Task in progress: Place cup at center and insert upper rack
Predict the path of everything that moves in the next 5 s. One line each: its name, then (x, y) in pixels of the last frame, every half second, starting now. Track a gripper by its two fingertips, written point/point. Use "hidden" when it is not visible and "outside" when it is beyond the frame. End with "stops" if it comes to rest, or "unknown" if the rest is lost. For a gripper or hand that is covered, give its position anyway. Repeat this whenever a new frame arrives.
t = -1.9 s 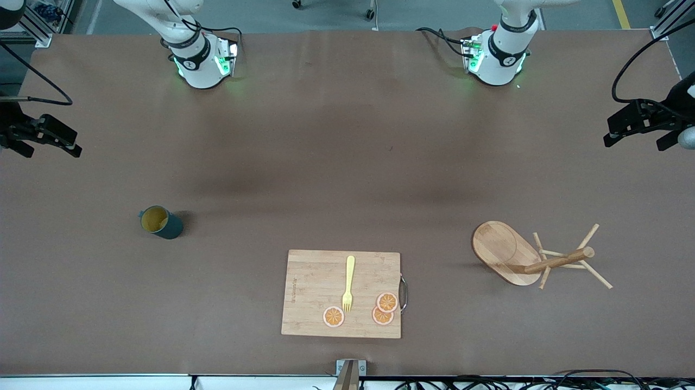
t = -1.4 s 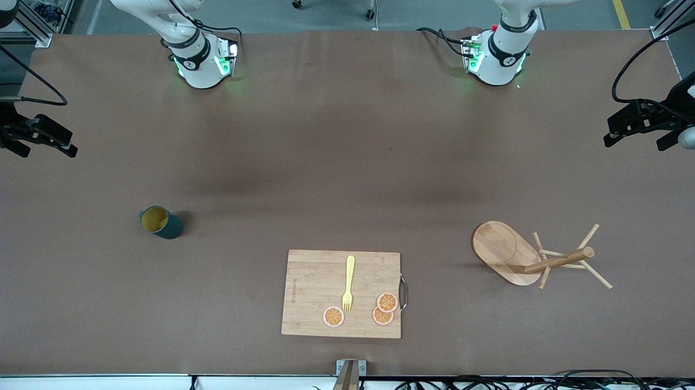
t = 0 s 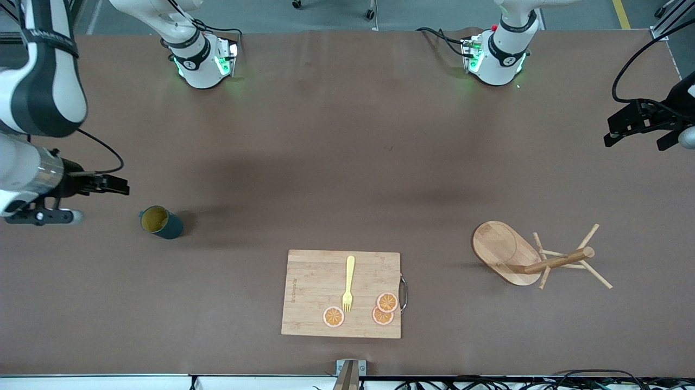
dark teal cup: (162, 222) (162, 222) (162, 222) (162, 222) (179, 223) (203, 224) (244, 217) (318, 194) (352, 186) (361, 183) (370, 180)
robot's left gripper: (607, 143)/(656, 146) (607, 143)/(656, 146) (607, 143)/(656, 146) (607, 143)/(656, 146) (607, 143)/(656, 146) (607, 143)/(656, 146) (607, 143)/(656, 146) (604, 143)/(653, 146) (595, 142)/(644, 147) (578, 139)/(626, 147) (535, 141)/(580, 149)
robot's right gripper: (89, 191)/(126, 191) (131, 210)/(164, 208) (146, 213)/(177, 211) (158, 216)/(183, 215) (169, 216)/(173, 216) (175, 223)/(177, 223) (250, 206)/(252, 205) (320, 178)/(321, 177) (360, 169)/(361, 168) (376, 165)/(377, 165) (380, 165)/(384, 163)

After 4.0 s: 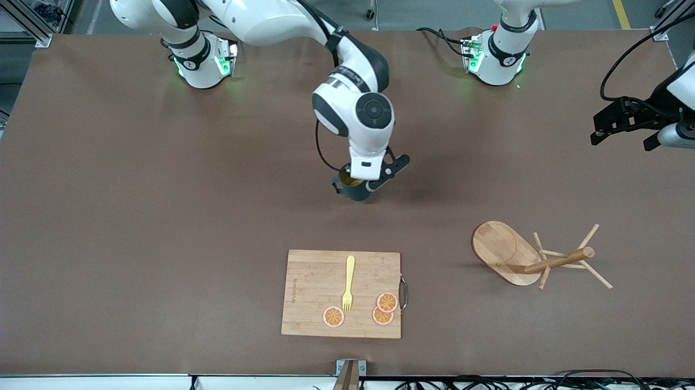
dark teal cup: (353, 185) (362, 182) (370, 180) stops
robot's left gripper: (594, 142)/(643, 147) (576, 139)/(625, 147) (533, 141)/(579, 149) (486, 141)/(530, 144) (444, 134)/(487, 133) (383, 123)/(425, 122) (327, 119)/(366, 114) (313, 125)/(347, 118) (322, 133)/(351, 127) (325, 151)/(352, 146) (333, 163)/(360, 158)
robot's right gripper: (362, 168)/(362, 167) (376, 165)/(377, 165) (380, 165)/(385, 162) (371, 170)/(396, 159) (279, 195)/(317, 189) (174, 223)/(214, 225) (107, 228)/(147, 232) (72, 216)/(111, 222) (28, 197)/(70, 201) (20, 186)/(63, 189) (38, 167)/(81, 168)

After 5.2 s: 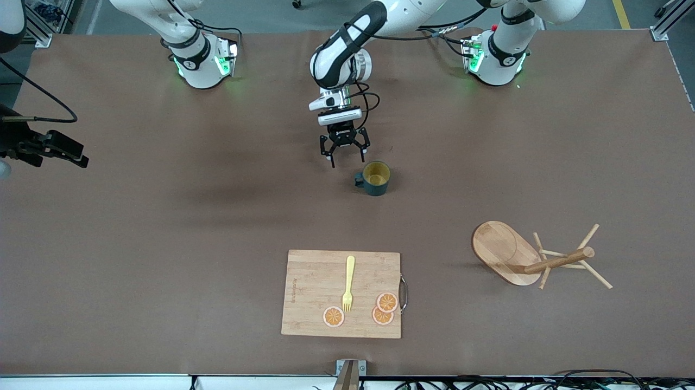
dark teal cup: (374, 179) (374, 179) (374, 179) (374, 179) (374, 179) (372, 180) (370, 182) (367, 183) (361, 184) (373, 189) (413, 206)
robot's left gripper: (335, 167)/(362, 162) (332, 168)/(359, 162) (331, 167)/(358, 162) (334, 176)/(357, 172) (338, 184)/(359, 180) (337, 187)/(357, 183) (344, 190)/(355, 188) (350, 194)/(352, 193) (338, 192)/(340, 191) (340, 196)/(342, 196) (379, 212)/(381, 211)

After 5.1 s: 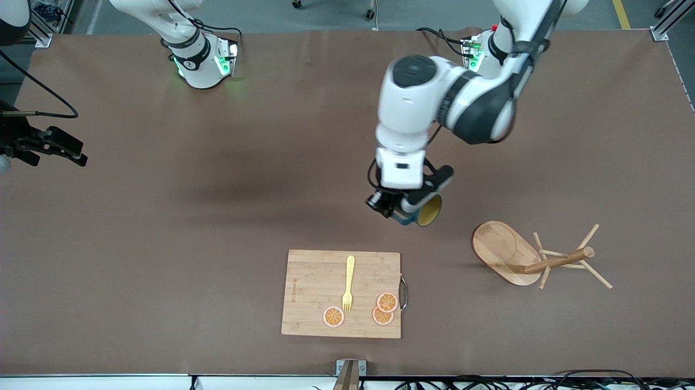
dark teal cup: (418, 209) (446, 208) (483, 221) (506, 231) (525, 239) (533, 245) (536, 253) stops
robot's left gripper: (384, 215)/(386, 213) (428, 233)/(429, 231) (478, 249)/(478, 246) (515, 263)/(514, 260) (524, 267)/(523, 265) (539, 270)/(538, 268) (551, 279)/(547, 268) (581, 291)/(567, 254) (590, 234)/(599, 203) (593, 189)/(623, 173) (600, 175)/(643, 176)

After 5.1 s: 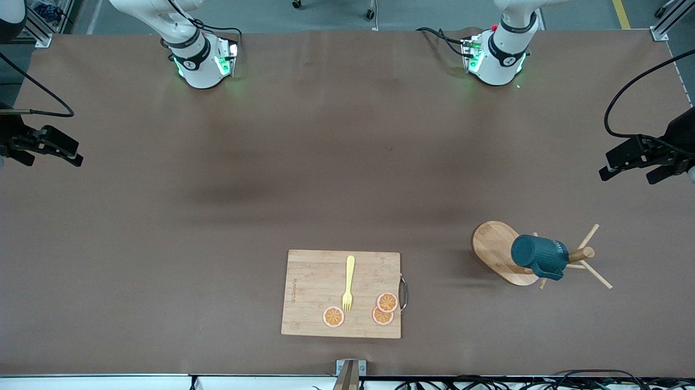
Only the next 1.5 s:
robot's left gripper: (603, 177)/(647, 180) (618, 165)/(665, 167) (612, 157)/(659, 160) (615, 157)/(663, 159)

